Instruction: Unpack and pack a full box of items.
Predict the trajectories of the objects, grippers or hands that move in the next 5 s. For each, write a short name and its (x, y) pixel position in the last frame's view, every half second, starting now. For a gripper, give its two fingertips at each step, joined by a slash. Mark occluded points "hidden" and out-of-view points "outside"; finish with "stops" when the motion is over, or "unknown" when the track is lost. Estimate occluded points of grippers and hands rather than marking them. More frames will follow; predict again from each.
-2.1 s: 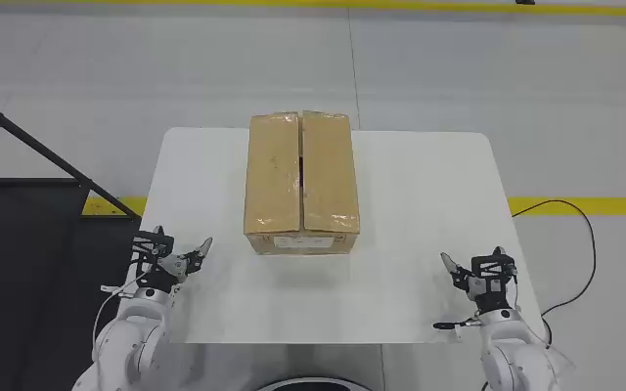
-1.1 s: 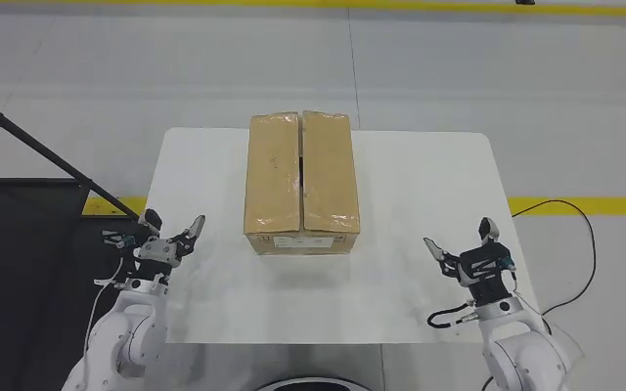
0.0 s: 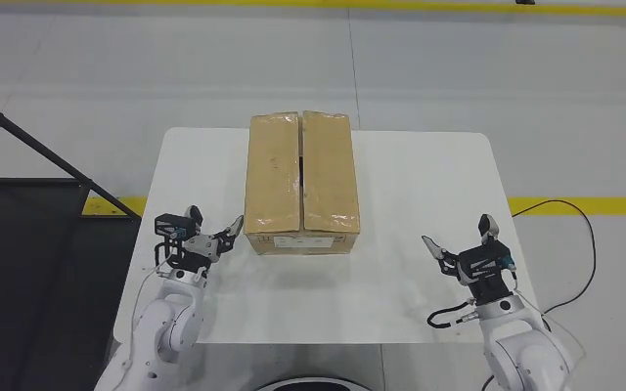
brown cardboard box: (301, 186) (308, 186) (312, 187) (316, 188) (320, 190) (324, 189) (325, 189) (326, 189) (329, 187) (332, 185) (335, 184)
robot's left gripper: (188, 208)/(244, 217) (209, 210)/(264, 224) (237, 214)/(289, 237) (233, 220)/(284, 246) (251, 220)/(300, 251) (267, 219)/(315, 254) (263, 221)/(310, 256) (269, 219)/(316, 255) (289, 221)/(337, 255) (291, 219)/(340, 252) (182, 198)/(238, 209)
robot's right gripper: (418, 239)/(487, 215) (418, 239)/(487, 215) (418, 239)/(487, 215) (418, 239)/(487, 215) (418, 239)/(487, 215) (418, 239)/(487, 215) (418, 239)/(487, 215) (418, 239)/(487, 215) (418, 239)/(487, 215) (418, 239)/(487, 215) (421, 202)/(486, 189)

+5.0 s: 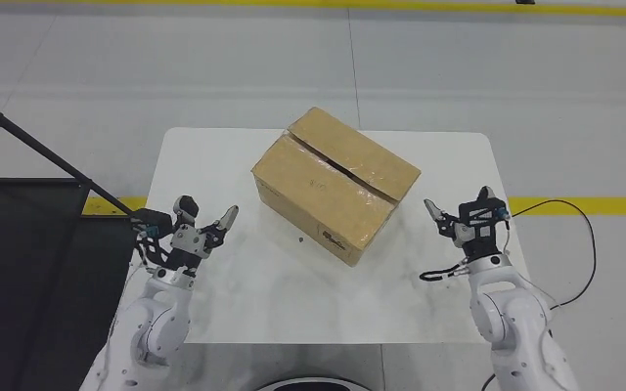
brown cardboard box: (335, 184) (335, 184) (334, 184) (326, 183) (309, 183) (303, 184) (304, 184) (309, 186) (321, 192) (330, 195) (334, 196)
robot's left gripper: (182, 198)/(238, 209) (160, 198)/(217, 206) (161, 198)/(217, 206) (161, 198)/(217, 206) (151, 197)/(208, 202) (133, 185)/(192, 185) (171, 154)/(222, 165) (198, 155)/(244, 174) (215, 170)/(258, 195) (235, 186)/(274, 220) (203, 172)/(252, 193)
robot's right gripper: (421, 202)/(486, 189) (420, 201)/(482, 190) (422, 175)/(478, 183) (401, 161)/(456, 166) (383, 156)/(438, 157) (386, 156)/(441, 157) (422, 179)/(483, 181) (436, 187)/(496, 193) (432, 185)/(492, 190) stops

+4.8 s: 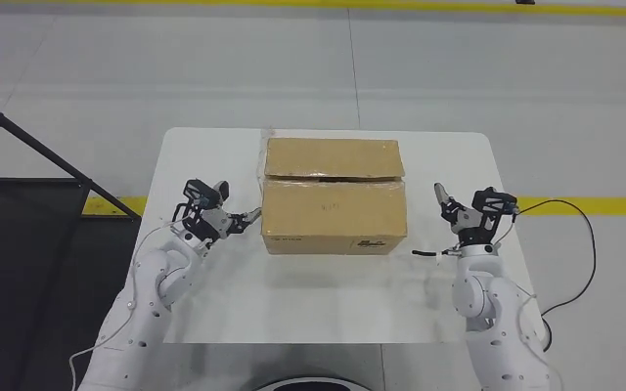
robot's left gripper: (220, 182)/(264, 211) (211, 159)/(259, 179) (216, 143)/(266, 161) (191, 145)/(247, 160) (164, 180)/(225, 189) (170, 204)/(228, 211) (169, 201)/(228, 213) (160, 206)/(221, 223) (145, 195)/(211, 210) (138, 191)/(204, 204) (128, 184)/(195, 193)
robot's right gripper: (432, 184)/(489, 190) (440, 187)/(497, 194) (448, 189)/(506, 198) (438, 182)/(496, 188) (427, 175)/(484, 179) (423, 174)/(479, 176) (421, 173)/(477, 171) (415, 182)/(467, 171) (395, 211)/(445, 191) (381, 224)/(430, 197) (415, 190)/(464, 176)

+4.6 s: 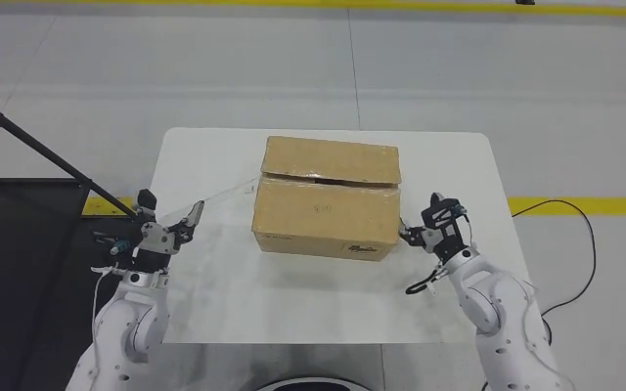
brown cardboard box: (328, 198) (328, 198) (328, 198) (328, 198) (328, 198) (325, 199) (325, 202) (325, 204) (325, 211) (327, 217) (331, 217)
robot's left gripper: (136, 191)/(203, 203) (126, 182)/(190, 189) (127, 182)/(187, 189) (148, 177)/(195, 182) (167, 176)/(202, 180) (167, 179)/(201, 183) (179, 179)/(213, 189) (201, 188)/(234, 214) (224, 215)/(253, 254) (235, 216)/(268, 255) (240, 217)/(272, 256)
robot's right gripper: (385, 221)/(434, 195) (419, 186)/(460, 171) (431, 182)/(464, 164) (421, 195)/(429, 183) (411, 197)/(405, 193) (421, 198)/(397, 193) (464, 214)/(397, 210) (417, 266)/(378, 245) (382, 290)/(367, 258) (404, 271)/(378, 245) (425, 248)/(394, 229)

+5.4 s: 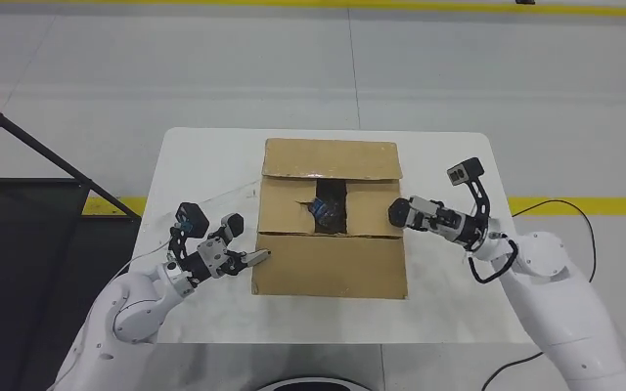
brown cardboard box: (331, 217) (331, 217) (331, 217) (331, 217) (331, 209) (331, 199) stops
robot's left gripper: (236, 215)/(268, 253) (236, 215)/(268, 253) (236, 215)/(268, 253) (236, 215)/(268, 253) (236, 215)/(268, 253) (236, 215)/(268, 253) (238, 217)/(271, 255) (240, 218)/(272, 258) (232, 204)/(265, 242) (207, 188)/(238, 211) (208, 191)/(239, 216)
robot's right gripper: (412, 200)/(389, 210) (396, 167)/(378, 195) (385, 147)/(373, 176) (384, 133)/(373, 163) (378, 120)/(368, 155) (395, 81)/(379, 122) (379, 79)/(370, 120) (382, 83)/(373, 125) (368, 86)/(348, 129) (316, 136)/(322, 172) (302, 137)/(305, 176)

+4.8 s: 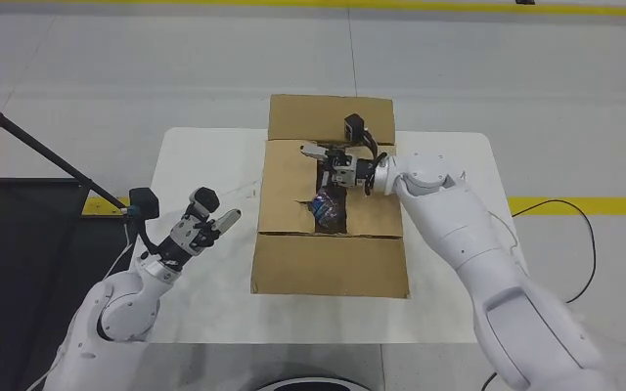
brown cardboard box: (331, 197) (331, 197) (330, 197) (328, 197) (325, 196) (322, 196) (319, 196) stops
robot's left gripper: (207, 190)/(238, 214) (217, 195)/(252, 227) (231, 200)/(270, 230) (227, 194)/(265, 216) (208, 197)/(246, 215) (187, 206)/(226, 216) (185, 212)/(223, 218) (188, 214)/(226, 219) (177, 193)/(218, 200) (197, 156)/(236, 169) (283, 152)/(329, 178)
robot's right gripper: (302, 146)/(310, 182) (299, 114)/(296, 155) (277, 104)/(275, 142) (269, 127)/(262, 154) (291, 118)/(278, 142) (325, 108)/(306, 134) (326, 109)/(308, 135) (325, 105)/(312, 131) (327, 110)/(314, 128) (385, 140)/(365, 132) (441, 163)/(416, 153)

